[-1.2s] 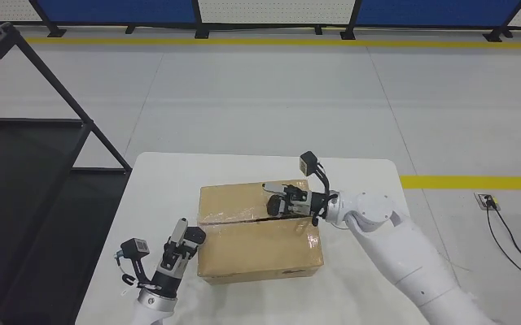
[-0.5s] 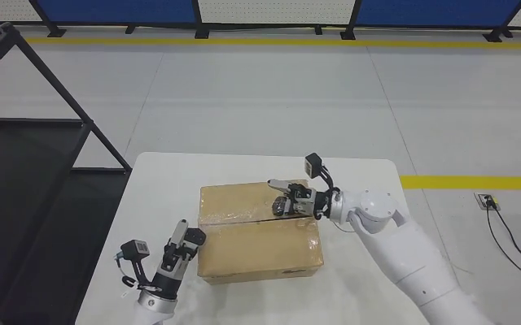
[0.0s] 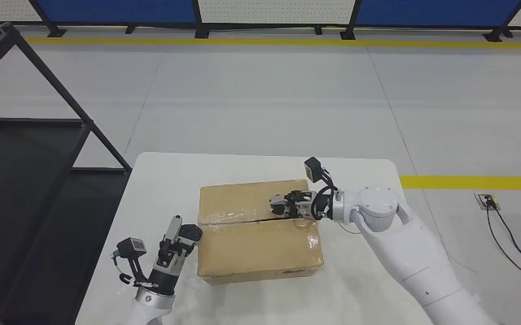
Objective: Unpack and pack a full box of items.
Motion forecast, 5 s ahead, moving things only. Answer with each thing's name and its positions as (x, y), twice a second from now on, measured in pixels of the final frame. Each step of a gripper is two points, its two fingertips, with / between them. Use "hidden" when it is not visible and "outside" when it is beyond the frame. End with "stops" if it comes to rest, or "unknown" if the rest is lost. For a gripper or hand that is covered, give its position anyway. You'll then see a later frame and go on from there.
robot's left gripper: (193, 227)/(176, 218) (204, 216)/(190, 202) (207, 219)/(195, 204) stops
robot's right gripper: (268, 198)/(271, 204) (268, 202)/(268, 203) (263, 206)/(263, 207) (261, 214)/(261, 215) (264, 216)/(264, 216) (274, 219)/(274, 219) (277, 218)/(277, 218) (278, 216)/(282, 220) (280, 211)/(286, 220) (279, 197)/(281, 201) (269, 207)/(269, 207)

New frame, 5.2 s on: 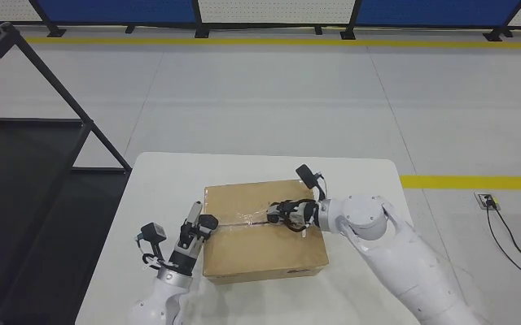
robot's left gripper: (210, 218)/(197, 203) (194, 217)/(174, 205) (167, 227)/(139, 216) (157, 234)/(127, 223) (156, 235)/(126, 224) (164, 234)/(137, 221) (171, 232)/(146, 219) (171, 231)/(146, 219) (170, 230)/(144, 219) stops
robot's right gripper: (266, 211)/(266, 211) (255, 213)/(255, 213) (237, 217)/(237, 217) (223, 222)/(223, 222) (213, 226)/(213, 226) (222, 223)/(222, 223) (250, 216)/(250, 216) (276, 213)/(277, 213) (300, 209)/(300, 209) (325, 196)/(328, 209) (334, 195)/(334, 213)

